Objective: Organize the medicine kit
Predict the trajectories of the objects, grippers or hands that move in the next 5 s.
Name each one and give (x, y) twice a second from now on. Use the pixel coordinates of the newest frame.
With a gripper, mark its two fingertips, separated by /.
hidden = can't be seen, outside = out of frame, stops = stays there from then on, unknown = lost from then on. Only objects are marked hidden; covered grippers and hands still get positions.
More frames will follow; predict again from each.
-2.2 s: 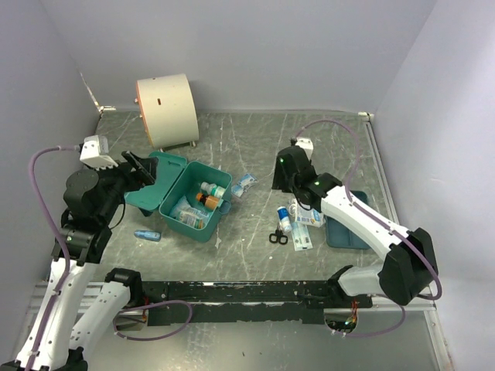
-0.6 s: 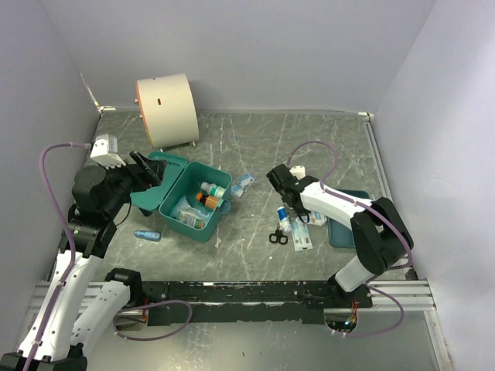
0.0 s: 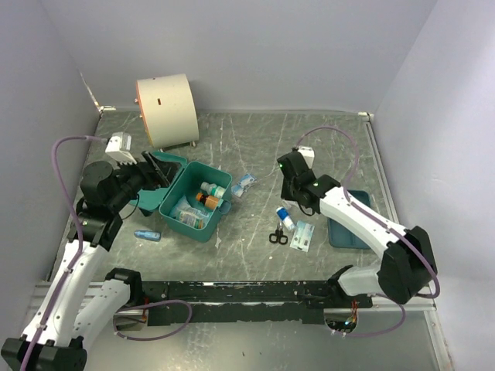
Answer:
white gauze packet: (296, 195) (272, 197) (248, 200) (224, 202) (222, 206) (221, 198) (219, 185) (223, 182) (217, 176) (203, 174) (195, 198)
robot's left gripper: (161, 164)/(179, 164) (177, 164)/(193, 169) (198, 165)/(207, 183) (213, 177)/(213, 201) (215, 206)/(215, 206) (214, 199)/(214, 199) (215, 186)/(215, 186) (216, 185)/(216, 185) (210, 181)/(212, 186) (143, 164)/(161, 166) (127, 160)/(145, 159)
robot's right gripper: (288, 191)/(288, 191) (259, 176)/(260, 176) (236, 193)/(236, 192) (232, 203)/(232, 203) (230, 205)/(230, 205) (229, 197)/(232, 184) (231, 188)/(235, 170) (235, 185)/(241, 166) (221, 179)/(221, 178) (208, 173)/(209, 172) (196, 196)/(197, 195)

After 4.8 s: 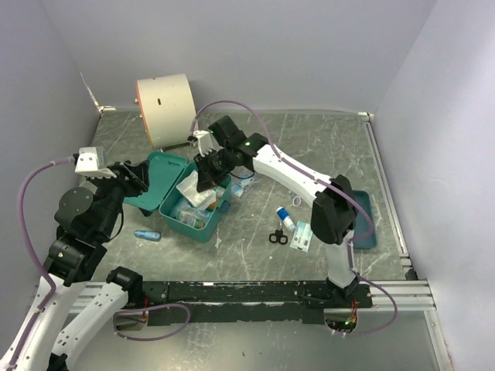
white gauze packet: (196, 191) (193, 209) (193, 212) stops
robot's left gripper: (129, 160)/(147, 159) (127, 160)/(145, 159) (127, 161)/(145, 159) (127, 162)/(146, 161) (128, 163)/(147, 162) (129, 163)/(148, 162) (130, 163)/(148, 162) (131, 163)/(150, 162) (130, 163)/(156, 162) (133, 167)/(158, 164) (134, 171)/(158, 168)
robot's right gripper: (199, 190)/(200, 189) (193, 209)/(194, 208) (192, 216)/(193, 215) (193, 222)/(200, 215) (194, 201)/(205, 190) (190, 206)/(194, 202) (194, 215)/(199, 210) (207, 177)/(217, 171) (255, 178)/(268, 180) (245, 182)/(255, 187) (243, 186)/(252, 191)

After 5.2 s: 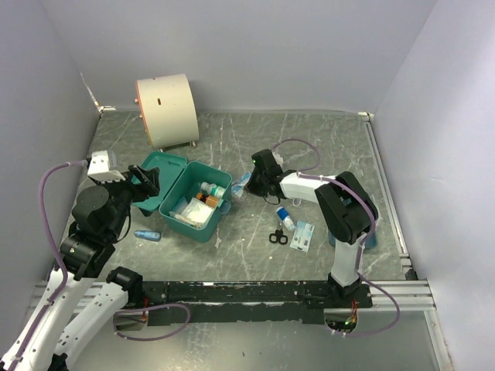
clear bag of blue sachets: (244, 185) (246, 187) (252, 189) (250, 175) (230, 175) (215, 190) (208, 196) (202, 199) (195, 202) (193, 211) (194, 210)
robot's left gripper: (133, 171)/(157, 168) (132, 171)/(156, 168) (133, 171)/(157, 168) (148, 169)/(171, 168) (198, 176)/(211, 175) (211, 185)/(215, 184) (206, 188)/(207, 188) (198, 180)/(201, 181) (200, 191)/(203, 192) (201, 207)/(205, 207) (187, 201)/(200, 203)
robot's right gripper: (245, 189)/(248, 190) (252, 191)/(252, 191) (258, 190)/(259, 190) (256, 175)/(257, 175) (236, 175)/(237, 175) (217, 192)/(217, 192) (218, 197)/(227, 190) (258, 163)/(273, 164) (272, 179)/(286, 183) (273, 177)/(288, 181) (270, 179)/(284, 182)

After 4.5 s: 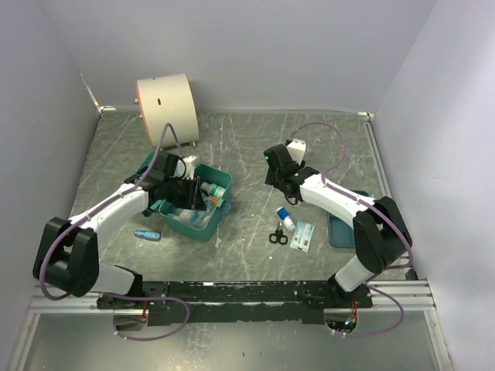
white roll with blue label: (285, 218) (285, 218) (285, 218) (285, 218) (285, 218) (286, 218) (285, 218) (279, 209) (259, 160) (238, 123) (233, 121)
robot's left gripper: (201, 207)/(205, 208) (187, 200)/(199, 202) (200, 211)/(204, 212) (198, 214)/(205, 215) (190, 179)/(201, 181) (178, 143)/(199, 144) (176, 143)/(200, 143) (181, 144)/(204, 147) (200, 149)/(219, 154) (218, 127)/(233, 132) (227, 125)/(236, 129)
robot's right gripper: (274, 177)/(288, 181) (270, 179)/(284, 182) (273, 177)/(286, 181) (276, 174)/(290, 178) (279, 187)/(296, 186) (274, 209)/(292, 205) (275, 213)/(284, 211) (275, 206)/(281, 205) (255, 142)/(260, 143) (237, 116)/(240, 116) (232, 114)/(235, 114)

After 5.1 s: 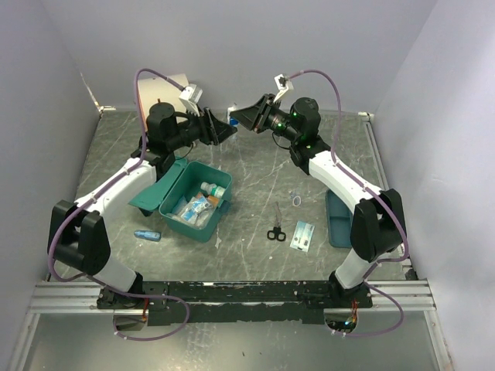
white roll with blue label: (233, 121) (233, 126) (223, 141) (206, 161) (195, 181) (190, 190) stops
robot's left gripper: (228, 126)/(236, 130) (232, 128)/(235, 130) (226, 140)/(229, 142) (199, 158)/(202, 161) (195, 177)/(199, 179) (189, 186)/(193, 188) (192, 189)/(196, 191) (192, 190)/(197, 192) (192, 185)/(200, 188) (192, 185)/(200, 188) (195, 185)/(196, 185)
robot's right gripper: (232, 114)/(234, 113) (232, 119)/(235, 118) (239, 114)/(249, 116) (263, 123)/(274, 130) (266, 133)/(277, 140) (265, 133)/(275, 141) (265, 135)/(275, 142) (266, 135)/(275, 143) (265, 135)/(274, 143) (265, 138)/(274, 146) (265, 139)/(273, 147)

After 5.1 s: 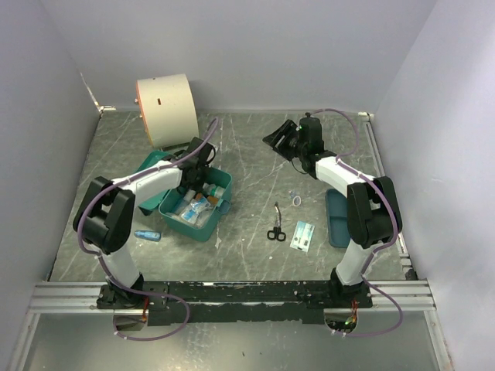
teal divided tray: (351, 219) (351, 219) (351, 219) (351, 219) (342, 206) (332, 195) (328, 191) stops
small tape roll: (296, 201) (296, 201) (296, 201) (296, 201) (296, 201) (296, 201) (296, 201) (296, 201) (295, 200) (297, 194) (313, 177)
robot's left gripper: (196, 186)/(196, 186) (194, 183)/(198, 185) (184, 151)/(200, 156) (186, 135)/(211, 140) (191, 129)/(217, 135) (188, 118)/(214, 121) (191, 110)/(215, 114) stops
robot's right gripper: (265, 140)/(274, 148) (276, 148)/(287, 156) (325, 164)/(340, 175) (322, 194)/(338, 205) (311, 175)/(325, 183) (296, 158)/(309, 163) (290, 173)/(302, 177) (292, 194)/(303, 197) (292, 200)/(302, 202) (293, 194)/(299, 196) (318, 174)/(323, 177)

